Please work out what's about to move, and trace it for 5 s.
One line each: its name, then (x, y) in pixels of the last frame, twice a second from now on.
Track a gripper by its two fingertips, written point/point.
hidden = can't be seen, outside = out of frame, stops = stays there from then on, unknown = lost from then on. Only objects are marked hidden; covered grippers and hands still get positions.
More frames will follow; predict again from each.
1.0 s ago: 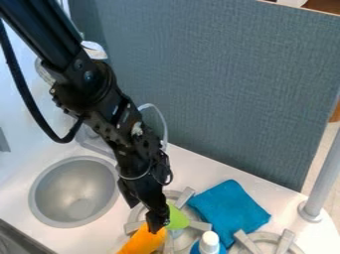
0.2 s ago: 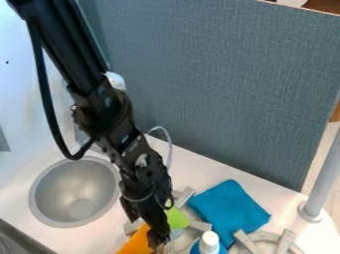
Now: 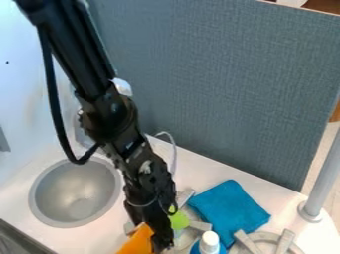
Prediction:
orange toy carrot: (148, 237) (148, 239) (150, 244) (141, 211) (167, 167) (233, 175) (291, 225) (293, 243) (285, 249) (283, 249) (281, 249)
black robot gripper: (136, 225)/(157, 252) (140, 232)/(163, 252) (149, 237)/(164, 252) (151, 206)/(162, 220) (178, 161)/(191, 172) (237, 165)/(258, 176) (287, 208)/(322, 218) (284, 231)/(316, 242) (275, 239)/(305, 251) (259, 203)/(292, 221) (244, 166)/(279, 191)

